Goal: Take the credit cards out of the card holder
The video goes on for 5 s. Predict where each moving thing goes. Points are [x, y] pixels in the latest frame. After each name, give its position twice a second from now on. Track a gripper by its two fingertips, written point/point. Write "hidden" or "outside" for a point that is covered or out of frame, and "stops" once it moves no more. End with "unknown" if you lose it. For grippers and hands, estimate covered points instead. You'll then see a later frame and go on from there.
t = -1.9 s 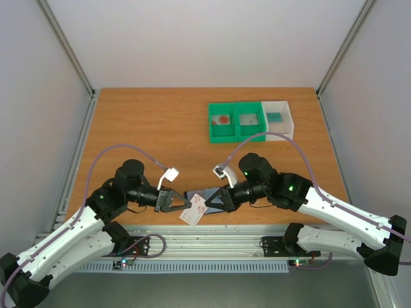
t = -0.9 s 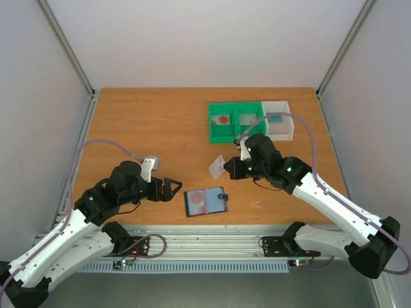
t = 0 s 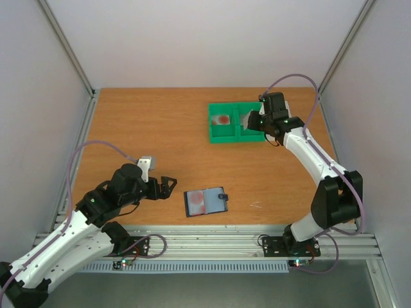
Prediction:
robot's left gripper: [156, 179]/[177, 182] [156, 181]/[177, 183] [156, 181]/[177, 183] [157, 183]/[178, 184] [158, 182]/[178, 183] [157, 182]/[178, 183] [156, 183]/[177, 183] [162, 187]/[182, 187] [171, 193]/[186, 192] [178, 196]/[189, 194] [180, 198]/[190, 196]
robot's right gripper: [252, 116]/[252, 116] [250, 110]/[250, 110] [248, 112]/[248, 112] [247, 113]/[248, 113] [248, 112]/[251, 111] [249, 111]/[254, 110] [251, 112]/[260, 112] [244, 126]/[253, 126] [228, 172]/[236, 170] [217, 199]/[226, 195] [213, 203]/[222, 198]

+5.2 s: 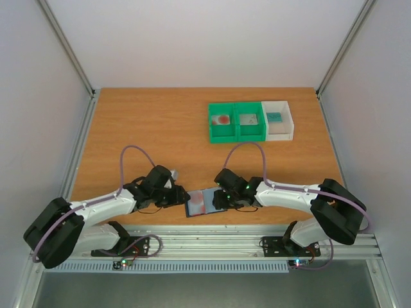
robot's right gripper: [213, 204]/[222, 199] [212, 203]/[218, 200] [208, 202]/[214, 200] [205, 201]/[211, 198] [208, 202]/[213, 200] [213, 202]/[219, 199] [201, 201]/[205, 198] [201, 205]/[204, 203] stops

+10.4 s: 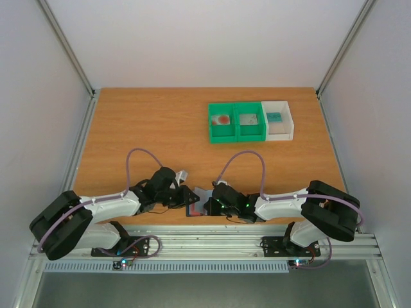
robot's right gripper: [204, 205]/[204, 205] [212, 202]/[217, 199] [220, 205]/[227, 201] [216, 205]/[220, 202] [210, 204]/[214, 202] [216, 204]/[219, 202] [214, 202]/[221, 199] [201, 206]/[209, 201] [200, 207]/[207, 202] [204, 205]/[207, 203] [208, 202]/[212, 200]

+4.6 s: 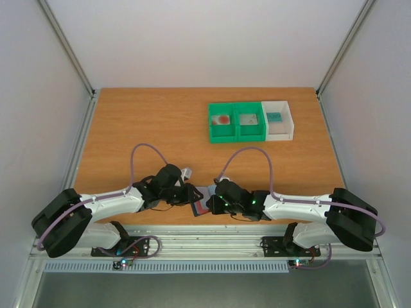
robot's left gripper: [199, 198]/[203, 197] [198, 198]/[204, 197] [198, 198]/[204, 197] [195, 198]/[205, 196] [195, 198]/[206, 195] [199, 196]/[210, 193] [202, 196]/[212, 193] [207, 194]/[216, 191] [214, 191]/[223, 188] [208, 189]/[215, 187] [192, 194]/[197, 192]
robot's right gripper: [206, 203]/[208, 202] [208, 202]/[212, 200] [211, 202]/[211, 202] [211, 201]/[211, 201] [211, 200]/[211, 200] [209, 201]/[209, 201] [207, 203]/[209, 202] [213, 201]/[219, 198] [224, 200]/[230, 197] [219, 199]/[223, 196] [206, 199]/[210, 197]

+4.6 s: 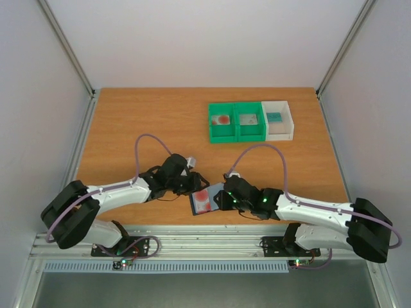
robot's left gripper: [202, 186]/[209, 185] [191, 195]/[195, 194] [190, 196]/[193, 195] [192, 193]/[194, 193] stops
robot's right gripper: [214, 198]/[218, 196] [205, 200]/[210, 197] [206, 198]/[210, 195] [208, 199]/[210, 197] [208, 199]/[211, 198] [212, 199]/[212, 198] [210, 198]/[213, 197] [210, 198]/[211, 197] [213, 198]/[214, 197] [209, 197]/[211, 196] [212, 196]/[212, 196]

